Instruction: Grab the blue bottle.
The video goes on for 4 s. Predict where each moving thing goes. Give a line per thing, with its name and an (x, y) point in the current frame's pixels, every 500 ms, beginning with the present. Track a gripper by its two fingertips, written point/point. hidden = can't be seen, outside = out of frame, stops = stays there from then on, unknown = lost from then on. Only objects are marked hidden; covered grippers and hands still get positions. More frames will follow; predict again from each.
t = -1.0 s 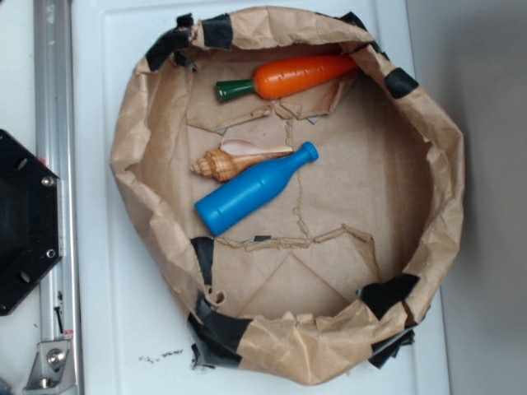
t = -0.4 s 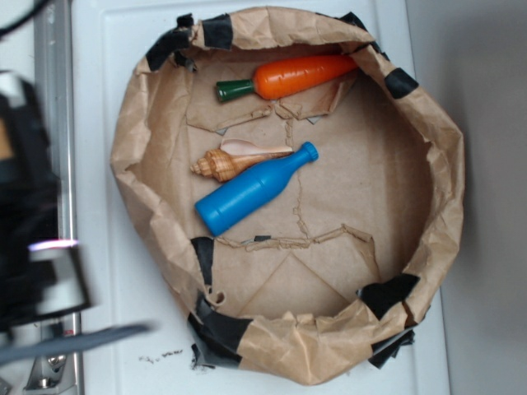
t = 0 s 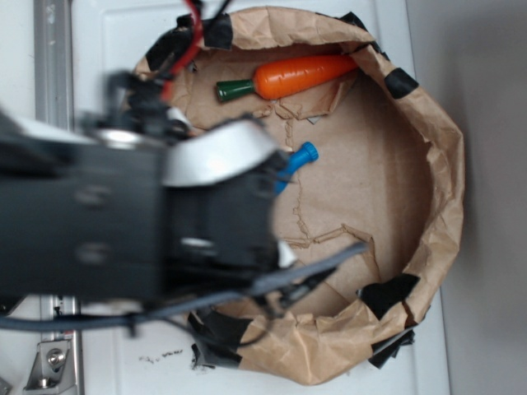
blue plastic bottle: (252, 190) (252, 190) (259, 183) (294, 192) (311, 183) hidden (314, 184) (315, 177) (245, 136)
tan spiral seashell: (236, 160) (236, 160) (240, 149) (266, 139) (269, 137) (269, 137) (269, 137) hidden hidden
black robot gripper: (185, 152)/(243, 243) (202, 156)/(245, 235) (222, 165)/(245, 232) (267, 169)/(292, 239) (278, 156)/(311, 232) (271, 155)/(327, 216) (288, 168)/(343, 202) (297, 169)/(338, 192) (224, 143)/(273, 155)

